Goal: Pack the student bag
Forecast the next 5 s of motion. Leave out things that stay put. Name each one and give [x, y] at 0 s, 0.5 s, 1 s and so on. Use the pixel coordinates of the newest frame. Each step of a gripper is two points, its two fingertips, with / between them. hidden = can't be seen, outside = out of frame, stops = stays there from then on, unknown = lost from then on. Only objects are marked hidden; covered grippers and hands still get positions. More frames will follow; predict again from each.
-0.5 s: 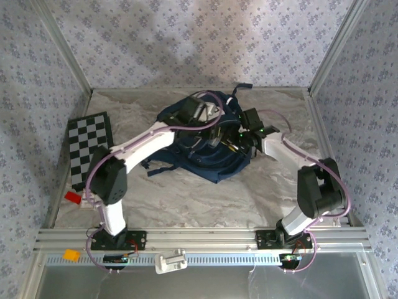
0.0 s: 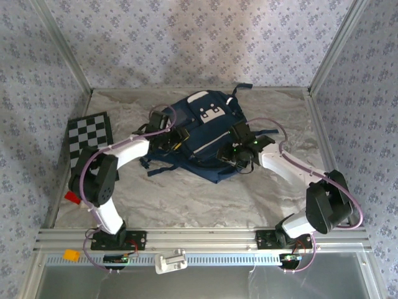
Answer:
navy blue backpack: [203, 136] [208, 136] [214, 136] [215, 136] [215, 135] [212, 133] [208, 132] [204, 131] stops
robot's left gripper: [181, 143]/[187, 136] [194, 142]/[195, 141] [206, 143]/[206, 143] [206, 142]/[206, 142] [204, 141]/[204, 141] [198, 138]/[198, 138] [176, 135]/[181, 128] [187, 152]/[190, 145] [187, 150]/[189, 143] [193, 146]/[195, 140] [192, 146]/[192, 146]
robot's right gripper: [221, 157]/[229, 161] [219, 159]/[229, 163] [214, 160]/[225, 163] [214, 157]/[221, 159] [218, 158]/[219, 158] [227, 157]/[227, 157] [199, 155]/[199, 155] [198, 156]/[198, 156] [198, 155]/[199, 155] [200, 156]/[200, 156] [204, 156]/[204, 156]

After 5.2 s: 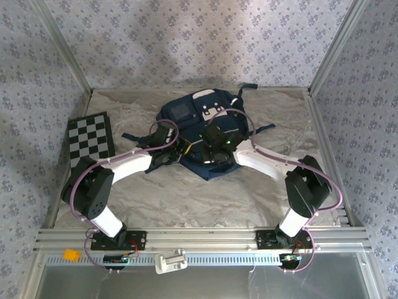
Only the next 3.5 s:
navy blue backpack: [203, 131] [202, 130] [201, 128] [200, 127] [199, 127] [198, 127] stops
robot's left gripper: [188, 146]/[188, 146] [153, 127]/[153, 127] [173, 144]/[179, 136] [190, 154]/[195, 143] [187, 145]/[187, 145] [166, 141]/[174, 135] [108, 154]/[129, 148] [108, 148]/[130, 144]
robot's right gripper: [209, 154]/[210, 154] [231, 146]/[231, 146] [227, 145]/[227, 145] [227, 146]/[227, 146] [227, 145]/[228, 145] [225, 137]/[236, 132] [272, 150]/[294, 152] [265, 143]/[286, 144]

